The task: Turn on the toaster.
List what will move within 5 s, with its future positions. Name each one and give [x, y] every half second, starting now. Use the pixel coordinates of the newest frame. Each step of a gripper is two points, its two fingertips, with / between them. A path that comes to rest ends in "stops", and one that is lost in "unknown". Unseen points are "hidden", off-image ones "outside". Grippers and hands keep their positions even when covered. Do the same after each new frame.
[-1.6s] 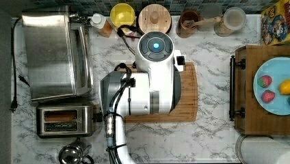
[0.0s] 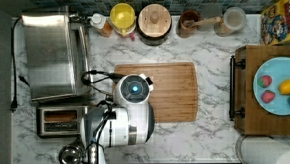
robot gripper: [129, 91]/[138, 107] [116, 102]/[122, 112] [108, 114]/[111, 117] [105, 115]/[107, 118] [101, 116]/[103, 118] stops

